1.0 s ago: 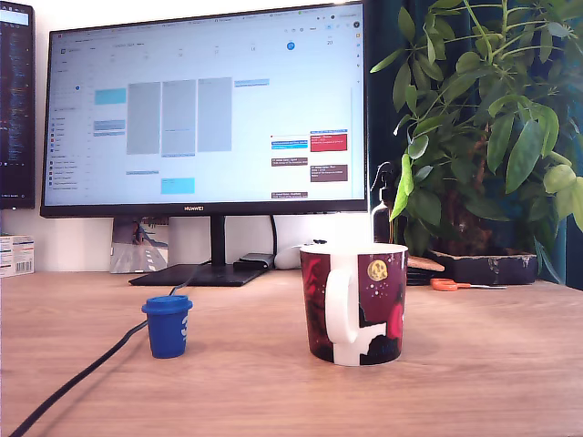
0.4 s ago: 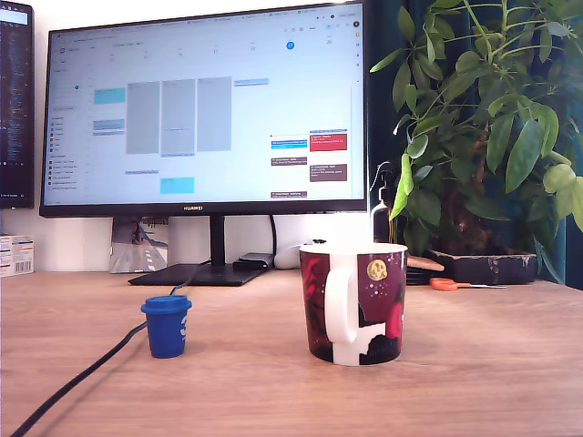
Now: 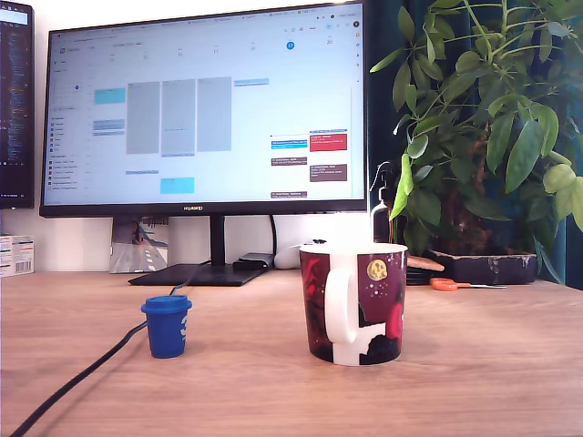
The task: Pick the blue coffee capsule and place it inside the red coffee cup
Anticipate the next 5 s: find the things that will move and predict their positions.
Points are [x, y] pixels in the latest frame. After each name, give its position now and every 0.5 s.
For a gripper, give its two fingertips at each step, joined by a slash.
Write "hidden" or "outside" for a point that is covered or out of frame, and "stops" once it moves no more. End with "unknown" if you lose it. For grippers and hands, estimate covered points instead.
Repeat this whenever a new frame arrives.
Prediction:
blue coffee capsule: [167, 326] [167, 326] [167, 326] [167, 326] [167, 326] [176, 320] [261, 172] [328, 180] [320, 200] [324, 229] hidden
gripper: outside [63, 200]/[70, 194] [112, 247]/[141, 243] [152, 292]/[193, 293] [172, 314]/[205, 315] [182, 309]/[201, 309] [271, 168]/[287, 155] [334, 176]/[354, 160] [329, 200]/[350, 188] [333, 226]/[354, 215] [332, 222]/[359, 209]

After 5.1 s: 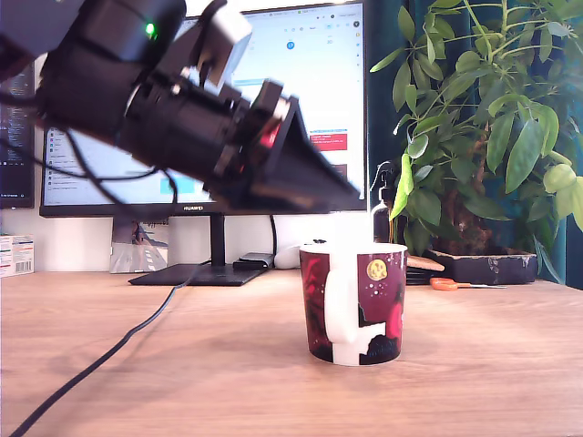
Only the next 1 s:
gripper: [335, 204]/[362, 190] [232, 122]/[241, 116] [66, 83]/[66, 83]

